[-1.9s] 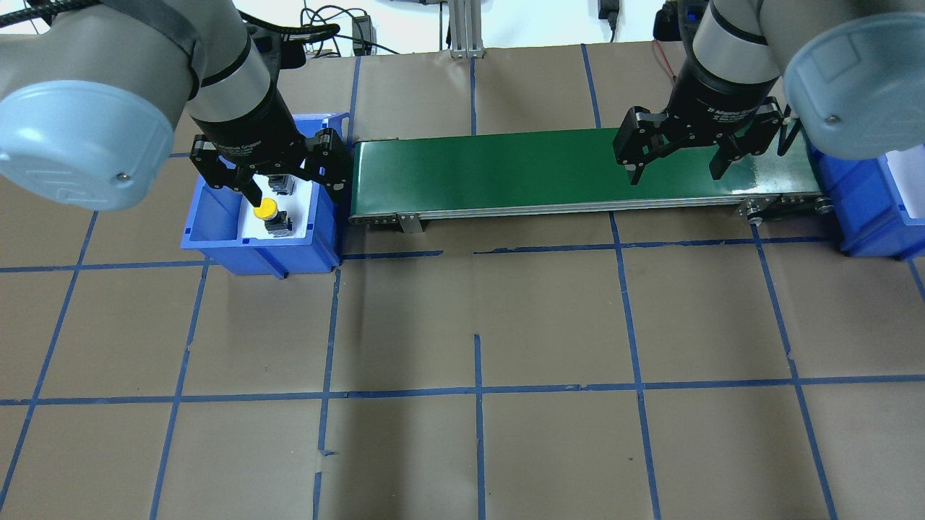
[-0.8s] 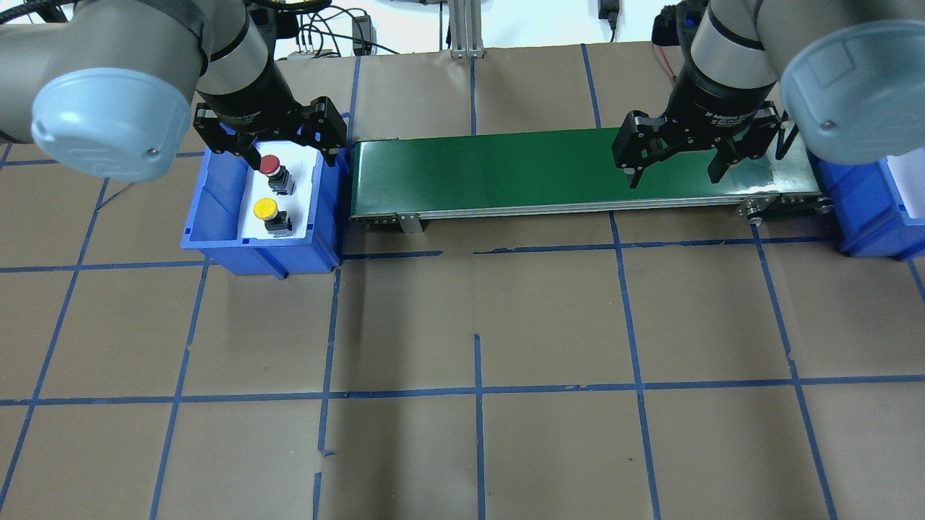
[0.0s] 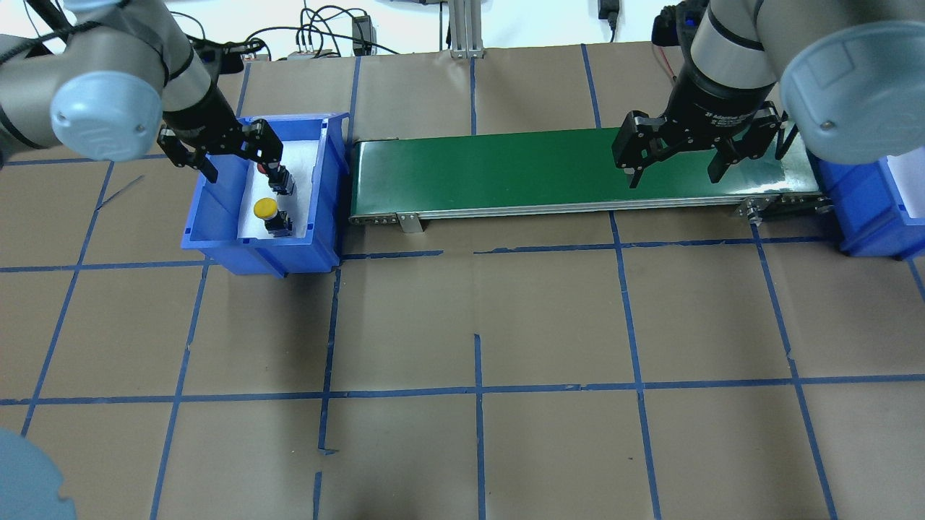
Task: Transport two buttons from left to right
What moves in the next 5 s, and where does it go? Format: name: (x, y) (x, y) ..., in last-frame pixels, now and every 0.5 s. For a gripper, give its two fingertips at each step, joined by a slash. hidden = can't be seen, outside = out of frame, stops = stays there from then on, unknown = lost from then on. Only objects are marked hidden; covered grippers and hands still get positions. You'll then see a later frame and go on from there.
yellow push button: (272, 217) (272, 217) (272, 216) (271, 214) (264, 202) (267, 147) (318, 146) (370, 156) (375, 162) (381, 169) (387, 172)
robot's left gripper: (218, 182)/(273, 179) (236, 209)/(285, 207) (245, 209)/(288, 207) (255, 207)/(281, 205) (242, 182)/(265, 181) (238, 137)/(263, 134) (326, 122)/(351, 118) (354, 153)/(377, 149) (358, 162)/(380, 159) (351, 160)/(390, 154) (321, 135)/(377, 128)

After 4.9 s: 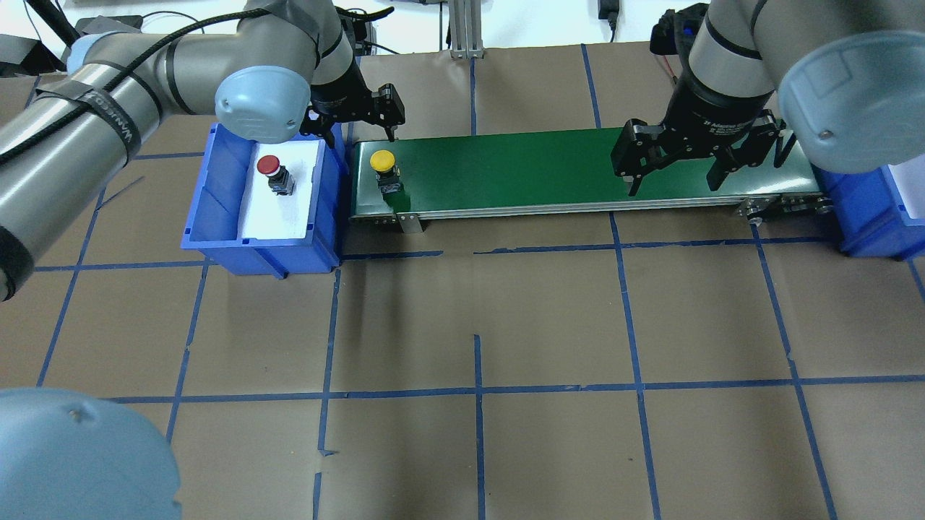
yellow push button: (386, 172) (393, 171) (400, 170) (410, 169) (418, 169) (425, 169) (432, 168) (440, 168) (448, 167) (455, 166) (462, 166)
red push button: (276, 175) (276, 175) (276, 175) (276, 175) (276, 175) (275, 173) (256, 158) (238, 144) (263, 145) (328, 150) (356, 154)
robot's left gripper: (330, 140)/(385, 133) (258, 138)/(313, 133) (233, 157)/(283, 154) (240, 162)/(288, 160) (247, 169)/(289, 166) (257, 168)/(282, 167) (242, 148)/(265, 147) (220, 136)/(246, 135) (238, 135)/(264, 134) (317, 142)/(343, 138) (342, 152)/(367, 148)

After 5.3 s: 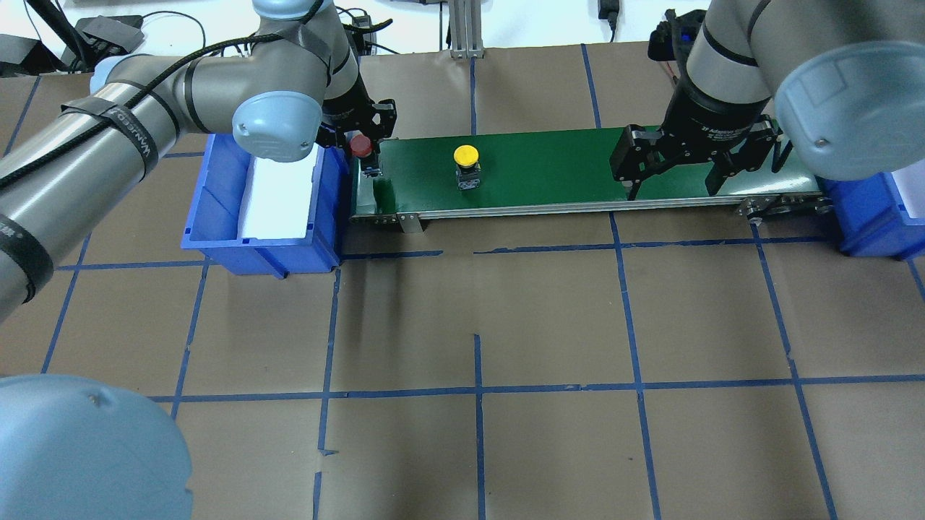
yellow push button: (467, 166) (474, 166) (482, 165) (490, 165) (497, 165) (504, 164) (511, 164) (518, 163) (525, 163) (533, 162) (540, 162)
red push button: (366, 156) (369, 161) (369, 163) (374, 163) (382, 163) (390, 163) (397, 163) (404, 163) (411, 163) (418, 162) (426, 162)
robot's left gripper: (350, 151)/(374, 147) (352, 156)/(376, 152) (352, 159)/(376, 155) (345, 158)/(385, 152) (315, 142)/(374, 133) (256, 184)/(329, 179) (237, 236)/(313, 231) (227, 220)/(305, 215) (163, 198)/(242, 187) (165, 201)/(243, 192) (176, 183)/(254, 169)

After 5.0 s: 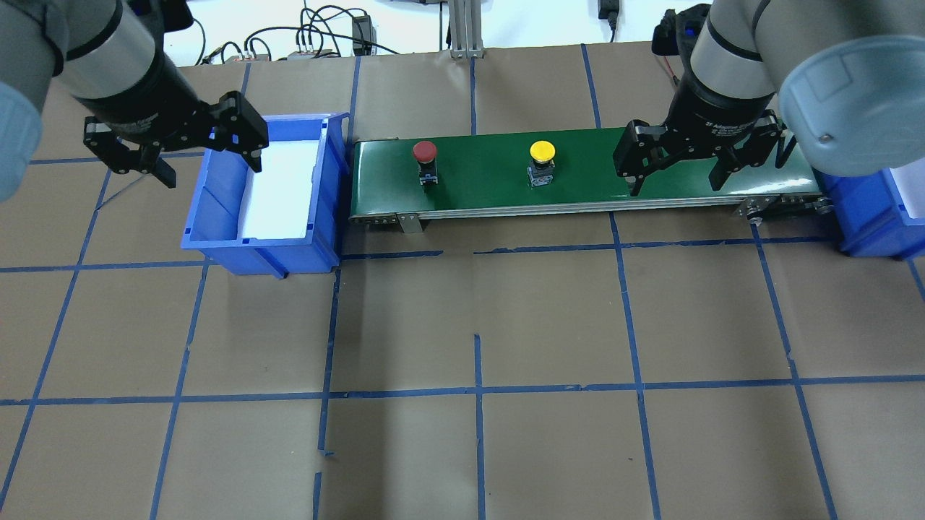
yellow push button: (541, 162) (549, 162) (557, 162) (563, 161) (572, 160) (580, 160) (588, 160) (597, 159) (604, 159) (612, 159) (621, 158)
red push button: (426, 162) (433, 162) (440, 162) (447, 161) (457, 160) (465, 160) (473, 160) (480, 160) (489, 159) (497, 159) (505, 159)
robot's left gripper: (178, 181)/(256, 166) (198, 164)/(276, 149) (202, 161)/(279, 146) (203, 163)/(280, 148) (205, 167)/(282, 152) (200, 172)/(276, 160) (200, 163)/(278, 156) (199, 156)/(277, 146) (183, 165)/(260, 157) (199, 172)/(275, 166) (207, 171)/(282, 166)
robot's right gripper: (635, 190)/(710, 185) (635, 190)/(711, 185) (635, 190)/(711, 185) (636, 191)/(712, 186) (636, 193)/(712, 188) (636, 194)/(711, 189) (636, 195)/(711, 190) (637, 193)/(712, 188) (637, 193)/(712, 188) (653, 173)/(726, 164) (715, 135)/(783, 130)

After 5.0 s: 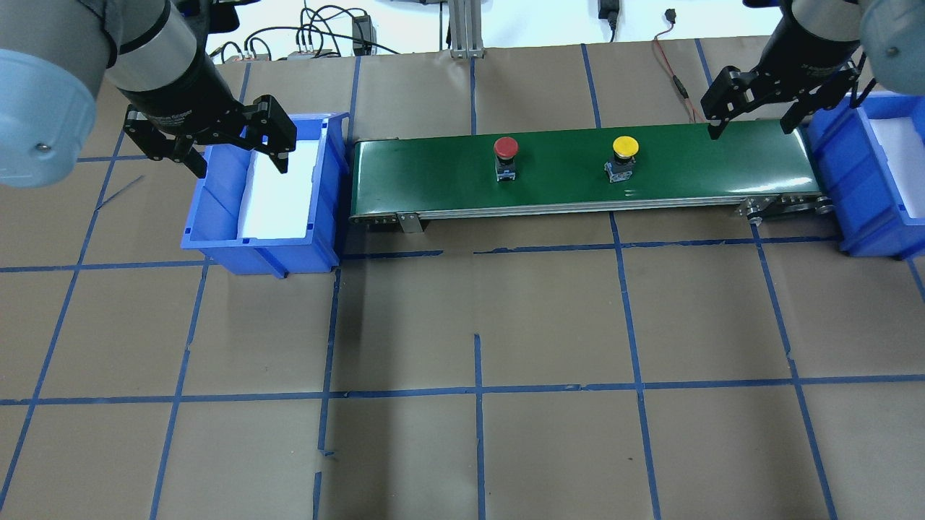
yellow push button: (622, 157) (631, 157) (640, 157) (648, 156) (656, 156) (665, 156) (675, 156) (684, 155) (691, 154) (697, 154) (703, 153)
red push button: (506, 159) (515, 158) (523, 157) (531, 157) (539, 157) (546, 156) (557, 156) (566, 156) (574, 156) (582, 155) (591, 155)
robot's left gripper: (207, 171)/(282, 166) (218, 181)/(291, 174) (241, 184)/(314, 179) stops
robot's right gripper: (715, 133)/(783, 127) (710, 102)/(770, 96) (706, 103)/(764, 96) (701, 122)/(757, 113) (698, 129)/(753, 120) (694, 133)/(748, 125) (693, 131)/(748, 124) (688, 132)/(743, 127) (684, 138)/(738, 134) (680, 149)/(731, 145) (694, 152)/(714, 150)

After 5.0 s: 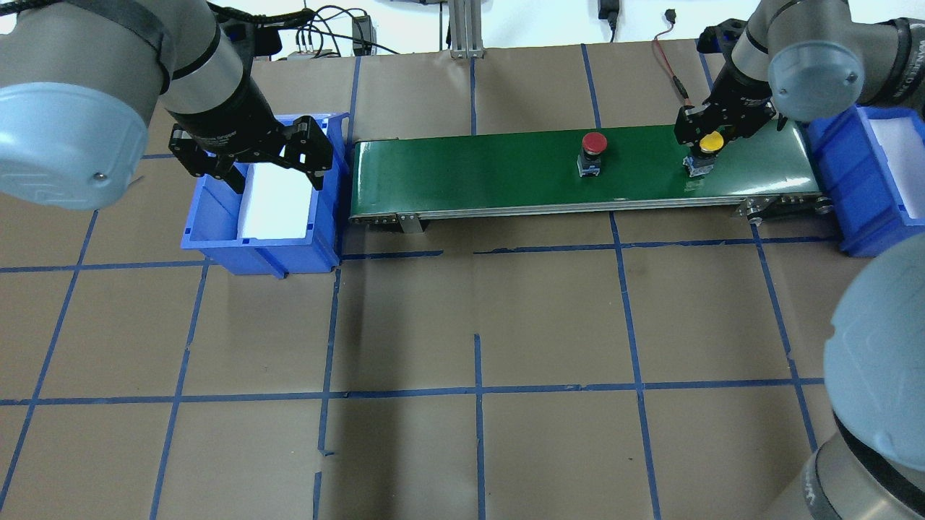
yellow push button: (704, 153) (806, 138) (899, 124) hidden (923, 178) (921, 185) stops
red push button: (591, 155) (600, 154) (609, 153) (616, 153) (626, 152) (634, 152) (643, 152) (652, 150) (661, 150) (670, 150) (676, 149)
robot's right gripper: (694, 151)/(714, 150) (740, 130)/(761, 126) (897, 125)/(921, 121) outside outside (916, 179)/outside (909, 177)/outside outside (897, 116)/outside (754, 115)/(816, 113) (708, 124)/(764, 124)

